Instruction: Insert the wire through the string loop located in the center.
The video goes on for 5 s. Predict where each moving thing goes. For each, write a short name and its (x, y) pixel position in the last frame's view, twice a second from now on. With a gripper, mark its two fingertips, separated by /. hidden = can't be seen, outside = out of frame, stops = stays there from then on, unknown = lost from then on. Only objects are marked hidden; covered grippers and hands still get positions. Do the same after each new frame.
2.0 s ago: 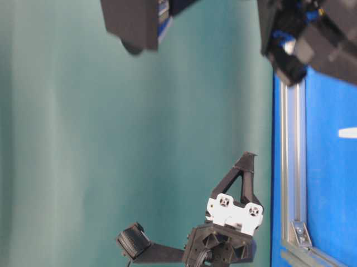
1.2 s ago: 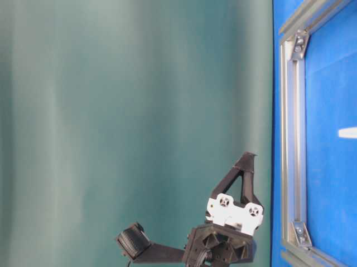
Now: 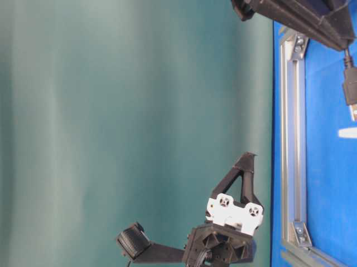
black wire with USB plug: (350, 85) (350, 85) (350, 85) (352, 95) hidden hidden hidden hidden hidden hidden hidden
left gripper: (248, 153)/(252, 154) (248, 153)/(252, 154) (248, 153)/(252, 154) (248, 153)/(252, 154) (248, 153)/(252, 154) (248, 153)/(252, 154) (259, 152)/(263, 154) (283, 160)/(288, 162) (301, 168)/(308, 170) (313, 173)/(322, 176) (316, 173)/(339, 184)
right gripper: (343, 48)/(350, 45) (343, 48)/(350, 45) (343, 48)/(350, 45) (345, 60)/(352, 57) (355, 107)/(356, 104) (356, 124)/(356, 122) (356, 128)/(356, 125) stops

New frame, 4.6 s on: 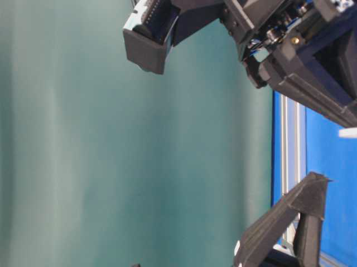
left gripper: (316, 174)/(324, 177) (316, 173)/(342, 185) (339, 170)/(356, 179) (356, 169)/(356, 178) (356, 169)/(356, 178) (356, 169)/(356, 178) (356, 169)/(356, 178) (356, 173)/(356, 176) (356, 174)/(356, 176) (356, 174)/(356, 176) (356, 187)/(356, 189)
right gripper: (356, 128)/(356, 125) (356, 128)/(356, 125) (356, 128)/(356, 125) (356, 128)/(356, 125) (356, 128)/(356, 125) (356, 128)/(356, 125) (356, 128)/(356, 125) (355, 128)/(356, 126) (355, 129)/(356, 126) (353, 129)/(356, 119) (352, 127)/(356, 101)

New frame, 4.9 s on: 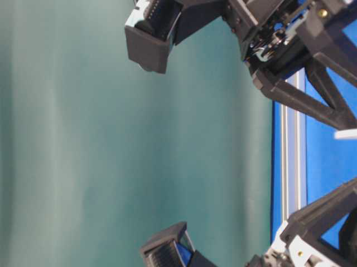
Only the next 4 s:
black wire with USB plug: hidden (344, 186) (354, 247) hidden hidden hidden hidden hidden hidden
left gripper: (356, 174)/(356, 176) (351, 249)/(356, 252) outside outside outside outside outside outside outside
right gripper: (352, 127)/(356, 101) (355, 126)/(356, 100) (353, 127)/(356, 100) (354, 127)/(356, 100) (355, 126)/(356, 100) (326, 121)/(353, 99) (292, 116)/(331, 96) (276, 115)/(310, 94) (276, 115)/(310, 94)

